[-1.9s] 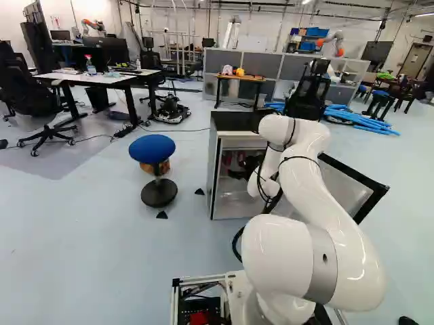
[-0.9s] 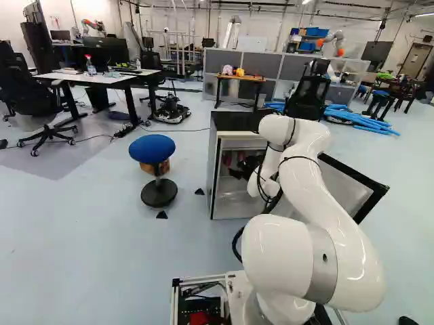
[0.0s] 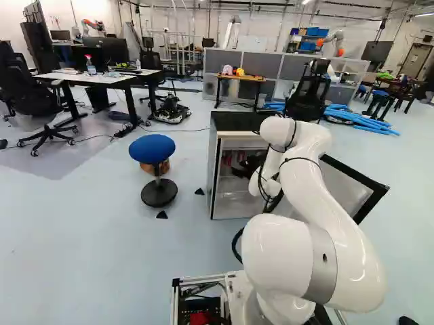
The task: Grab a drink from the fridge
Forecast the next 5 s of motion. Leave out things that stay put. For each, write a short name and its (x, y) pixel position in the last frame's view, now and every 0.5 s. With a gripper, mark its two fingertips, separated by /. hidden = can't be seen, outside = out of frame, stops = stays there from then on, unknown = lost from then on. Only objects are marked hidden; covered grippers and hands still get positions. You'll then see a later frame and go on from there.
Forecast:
robot's right gripper: (232, 163)/(242, 160) (232, 161)/(241, 157) (230, 159)/(239, 155) (230, 159)/(239, 155) (229, 158)/(238, 154) stops

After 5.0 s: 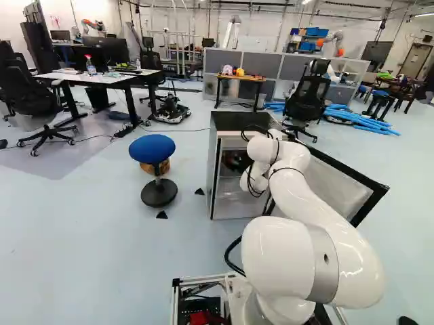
red soda can: (228, 158) (228, 158) (228, 158) (228, 158) (228, 159) (229, 161) (231, 163) (234, 167) (237, 169) (242, 171) (249, 171)
robot's right gripper: (226, 156)/(235, 154) (225, 156)/(234, 153) (224, 156)/(233, 153) (226, 155)/(231, 153) (226, 156)/(231, 155) (226, 158)/(232, 157) (228, 158)/(233, 157) (231, 162)/(237, 161) (235, 165)/(241, 165) (239, 165)/(245, 165) (247, 165)/(254, 165)

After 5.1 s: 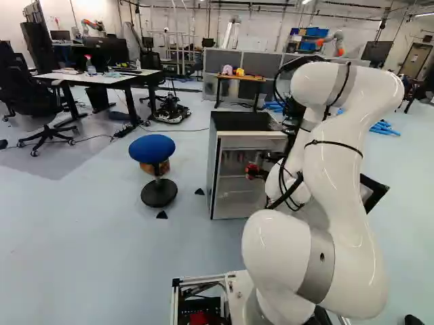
red soda can: (251, 171) (255, 170) (262, 168) (267, 166) (270, 161) (271, 155) (273, 149) (271, 140) (266, 133) (261, 128) (258, 124)
robot's right gripper: (248, 165)/(255, 165) (253, 162)/(261, 163) (258, 160)/(266, 161) (264, 158)/(272, 159) (266, 155)/(274, 156) (267, 150)/(276, 150) (268, 142)/(277, 142) (266, 133)/(275, 133) (260, 126)/(269, 125) (256, 123)/(264, 121) (253, 118)/(261, 117)

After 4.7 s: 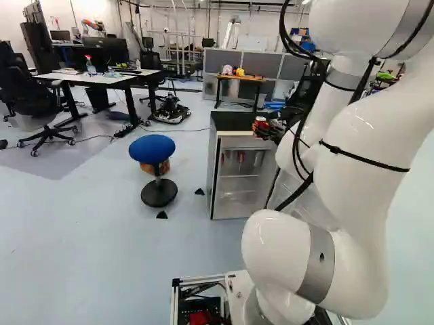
robot's right gripper: (255, 121)/(263, 120) (252, 116)/(260, 115) (251, 114)/(259, 113) (250, 114)/(258, 114) (250, 114)/(257, 115) (245, 114)/(263, 116) (246, 117)/(269, 119) (255, 119)/(279, 122) (265, 124)/(290, 127) (274, 130)/(301, 132) (285, 126)/(314, 129)

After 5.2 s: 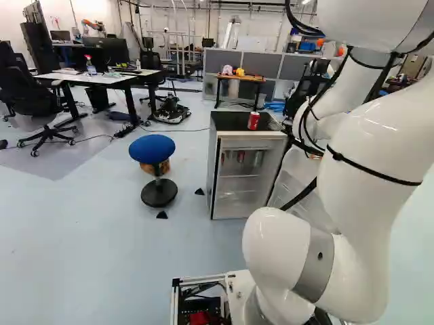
robot's right gripper: (291, 125)/(320, 129) (305, 125)/(335, 132) (316, 127)/(347, 137) (324, 129)/(355, 140) (326, 134)/(356, 148) (325, 140)/(353, 154) (327, 139)/(355, 154) (329, 142)/(356, 157) (329, 148)/(356, 163) (329, 151)/(356, 166) (328, 156)/(356, 172)

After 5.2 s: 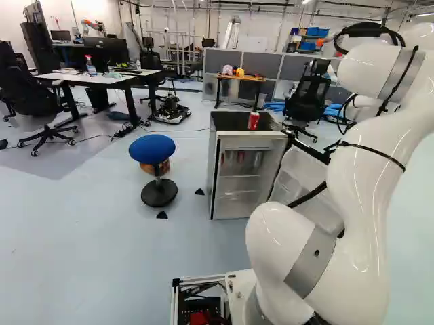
mini fridge door: (316, 200) (306, 203) (294, 206) (281, 209) (272, 209) (267, 209) stops
robot's right gripper: (327, 158)/(356, 174) (323, 163)/(354, 180) (318, 168)/(349, 185) (312, 172)/(346, 188) (306, 174)/(341, 187) (302, 177)/(337, 187) (302, 180)/(338, 185) (301, 179)/(335, 177) (299, 172)/(328, 163) (299, 171)/(324, 157) (297, 171)/(316, 153)

